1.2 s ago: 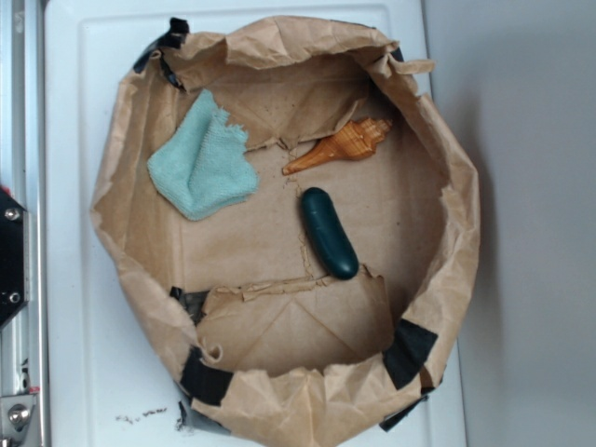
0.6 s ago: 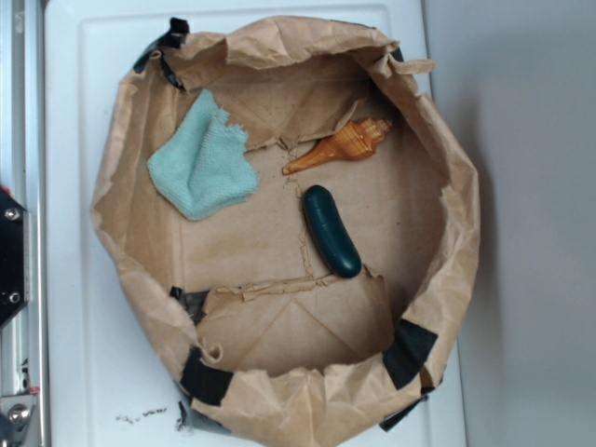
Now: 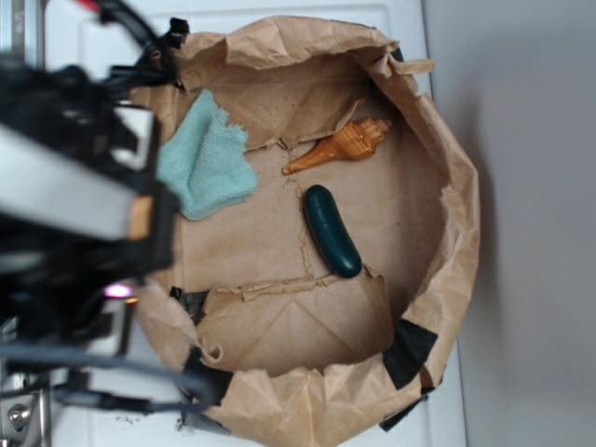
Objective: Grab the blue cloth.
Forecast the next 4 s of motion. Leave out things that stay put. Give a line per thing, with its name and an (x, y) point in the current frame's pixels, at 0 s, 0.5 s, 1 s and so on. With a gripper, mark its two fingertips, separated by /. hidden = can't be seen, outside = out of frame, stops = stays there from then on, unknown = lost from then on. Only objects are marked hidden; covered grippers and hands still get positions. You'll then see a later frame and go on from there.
robot's right gripper: (167, 195)/(140, 328) (282, 165)/(275, 282) (284, 164)/(276, 281) (296, 123)/(291, 219) (253, 123)/(242, 205) (221, 121)/(210, 196) (216, 153)/(213, 200) (195, 169)/(194, 202) (201, 176)/(201, 210)

